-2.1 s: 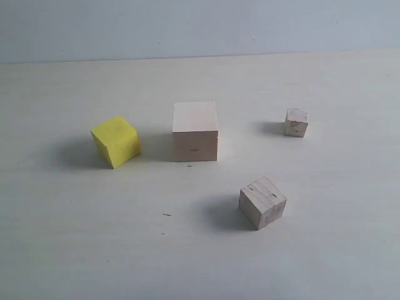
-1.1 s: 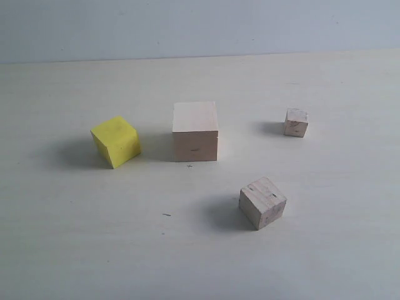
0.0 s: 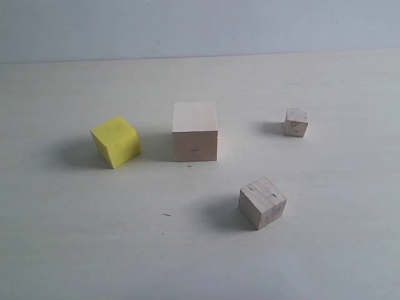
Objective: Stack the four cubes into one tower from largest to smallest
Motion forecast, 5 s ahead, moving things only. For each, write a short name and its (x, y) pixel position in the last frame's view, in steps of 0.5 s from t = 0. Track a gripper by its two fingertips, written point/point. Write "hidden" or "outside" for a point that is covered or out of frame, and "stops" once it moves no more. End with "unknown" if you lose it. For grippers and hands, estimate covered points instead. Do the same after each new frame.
robot's left gripper: outside outside outside (31, 15)/(32, 15) (147, 54)/(148, 54) (207, 77)/(207, 78) (217, 103)/(218, 103) (226, 106)/(226, 106) (229, 111)/(229, 111) (228, 118)/(228, 118) (225, 120)/(225, 120)

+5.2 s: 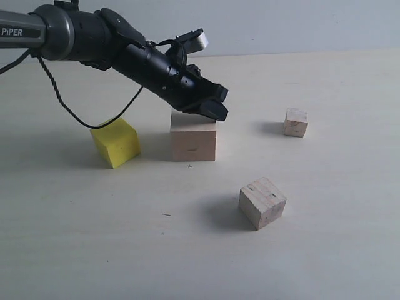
yellow cube: (116, 141) (116, 141) (116, 141) (116, 141) (116, 141) (116, 141) (116, 141) (116, 141) (111, 137) (105, 118) (138, 91)
robot's left gripper: (225, 119)/(225, 119) (222, 118)/(222, 118) (221, 119)/(222, 119) (220, 101)/(221, 101) (169, 91)/(169, 91) (102, 101)/(116, 126) (101, 111)/(123, 143) (103, 116)/(125, 145) (106, 132)/(125, 157) (93, 104)/(111, 130) (136, 61)/(143, 91)

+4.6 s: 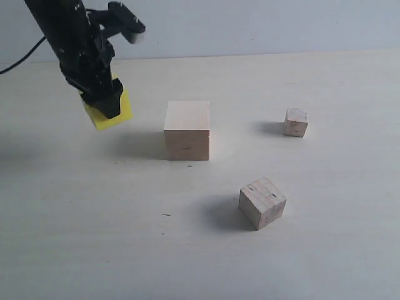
yellow cube: (106, 103) (146, 89) (171, 88) (175, 93) (179, 98) (182, 100) (184, 102) (186, 103) (190, 105) (190, 101) (188, 101)
robot's left gripper: (100, 90)/(115, 117) (145, 64)/(151, 93) (174, 76)/(173, 106) (185, 90)/(179, 120) (183, 89)/(176, 119) (187, 87)/(181, 117) (188, 90)/(183, 120) (192, 93)/(187, 122) (194, 94)/(190, 124) (193, 89)/(190, 119) (191, 87)/(189, 123)

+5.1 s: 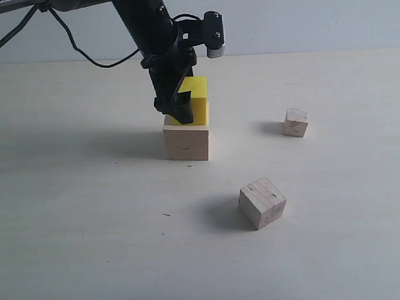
robot's left gripper: (191, 87)/(189, 124) (191, 69)/(190, 108) (187, 58)/(185, 91) (160, 12)/(160, 12) outside outside outside outside outside outside outside
robot's right gripper: outside outside outside outside outside outside outside outside (318, 145)/(318, 145) (276, 159)/(277, 159) (269, 137)/(274, 137)

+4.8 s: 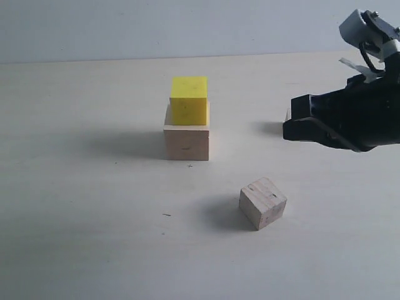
medium wooden cube: (262, 203) (262, 203) (262, 203) (262, 203) (262, 203) (292, 188) (285, 152) (254, 100) (224, 49) (207, 46) (199, 52)
robot's right gripper: (282, 133)/(282, 133) (250, 141)/(279, 135) (242, 194)/(280, 165) (240, 204)/(277, 178) (239, 210)/(276, 187) (262, 213)/(289, 194) (297, 73)/(329, 55) (240, 39)/(269, 27) (199, 38)/(232, 28) (183, 46)/(217, 41) (180, 43)/(216, 45)

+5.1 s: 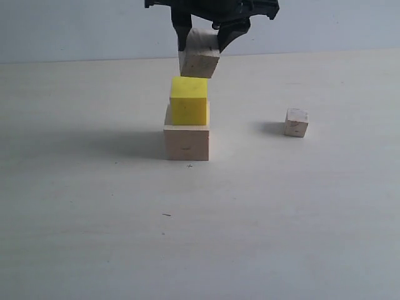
medium wooden cube: (199, 53) (195, 64) (198, 64) (197, 73) (197, 73) (193, 76) (191, 78) stops
robot's right gripper: (180, 45)/(216, 49) (176, 56)/(212, 60) (179, 55)/(215, 58) (180, 65)/(215, 67) (179, 66)/(214, 67) (170, 69)/(209, 70) (170, 48)/(213, 50) outside (310, 5)/(311, 5) (331, 77)/(331, 77) (311, 94)/(311, 94)

